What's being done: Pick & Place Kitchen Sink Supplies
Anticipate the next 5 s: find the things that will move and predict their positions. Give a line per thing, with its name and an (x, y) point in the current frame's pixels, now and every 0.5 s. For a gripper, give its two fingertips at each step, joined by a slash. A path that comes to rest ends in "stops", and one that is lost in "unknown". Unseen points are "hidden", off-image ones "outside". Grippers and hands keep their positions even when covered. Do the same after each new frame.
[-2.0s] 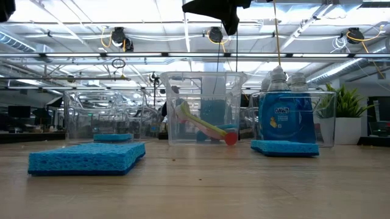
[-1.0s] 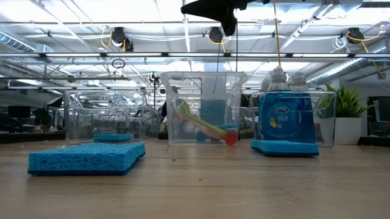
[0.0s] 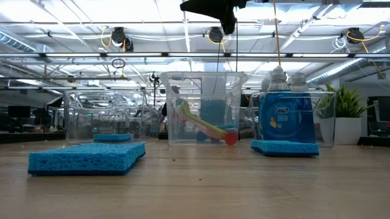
blue sponge: hidden hidden (136, 54) (124, 101) (120, 122) (121, 128) (118, 130) stops
robot's left gripper: outside outside (135, 52)/(135, 52) (123, 101)/(123, 101) (119, 118)/(119, 118) (120, 123)/(123, 123) (122, 103)/(133, 96) (118, 43)/(124, 22) (102, 21)/outside (92, 22)/outside (71, 91)/(109, 58)
robot's right gripper: outside/(183, 6) outside/(183, 6) outside/(183, 6) outside/(183, 7) outside/(183, 7) outside/(183, 7) outside/(183, 4) outside outside/(202, 1) stops

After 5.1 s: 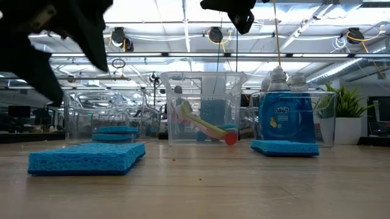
blue sponge: (87, 159) (87, 159) (87, 159) (84, 103) (81, 47) (78, 2) hidden hidden hidden hidden (123, 2)
robot's left gripper: (70, 105)/(108, 75) (59, 166)/(105, 146) (61, 168)/(105, 152) (66, 167)/(78, 164) (63, 131)/(63, 131) outside outside outside outside outside outside

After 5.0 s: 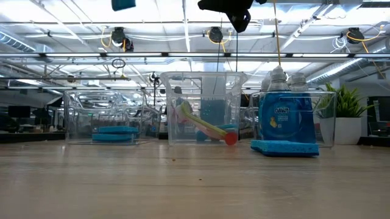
blue sponge: (123, 2) (126, 56) (127, 94) (132, 112) (135, 124) (138, 129) stops
robot's left gripper: outside (120, 57)/(120, 57) (126, 95)/(126, 95) (131, 112)/(131, 112) (128, 117)/(132, 117) (125, 98)/(139, 94) (118, 57)/(132, 44) (108, 17)/outside (96, 1)/outside (90, 6)/outside (90, 6)/outside
robot's right gripper: outside/(200, 3) outside/(200, 7) outside/(200, 8) outside/(200, 8) outside/(200, 8) (226, 5)/(225, 20) (283, 5)/(281, 24) (299, 25)/(306, 41) (296, 72)/(311, 82) (285, 103)/(307, 115) (288, 134)/(312, 147)

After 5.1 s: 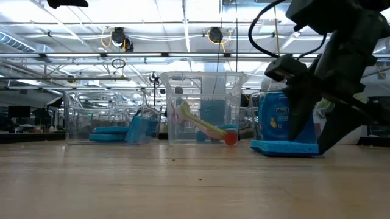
blue sponge: (285, 148) (286, 149) (290, 148) (285, 134) (216, 1) hidden hidden hidden (180, 0) (175, 1) (169, 6)
robot's left gripper: (90, 6)/outside (90, 6)/outside (90, 6)/outside (90, 7)/outside (101, 11)/outside (123, 9)/outside outside outside outside (166, 11)/outside (171, 6)/outside
robot's right gripper: (289, 135)/(312, 147) (296, 151)/(315, 159) (310, 158)/(313, 159) (297, 133)/(297, 133) (217, 7)/(217, 7) outside outside outside outside outside outside

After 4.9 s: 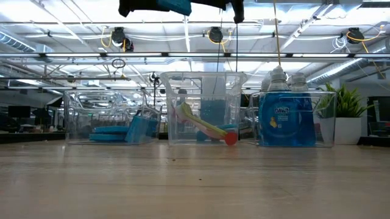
blue sponge: (174, 2) (150, 20) (128, 41) (116, 71) (121, 99) (127, 115) (122, 122) (119, 124) stops
robot's left gripper: (170, 8)/outside (168, 7)/(169, 5) (124, 48)/(124, 48) (117, 70)/(118, 70) (128, 100)/(128, 100) (127, 112)/(129, 111) (118, 115)/(130, 108) (95, 85)/(109, 71) (92, 11)/outside (82, 3)/outside (80, 21)/outside
robot's right gripper: outside (188, 1)/(188, 2) outside outside outside outside outside outside outside (294, 6)/(289, 19) (315, 31)/(309, 43)

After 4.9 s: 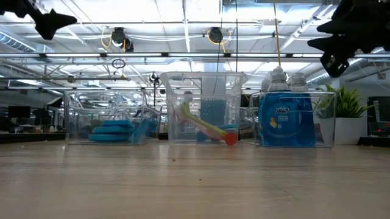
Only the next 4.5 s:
robot's left gripper: (78, 19)/outside (96, 41)/(81, 15) (102, 64)/(88, 40) stops
robot's right gripper: (314, 27)/(308, 39) (311, 35)/(306, 45) (307, 41)/(303, 49) (315, 49)/(309, 59) (321, 43)/(312, 53) (337, 34)/(325, 44) stops

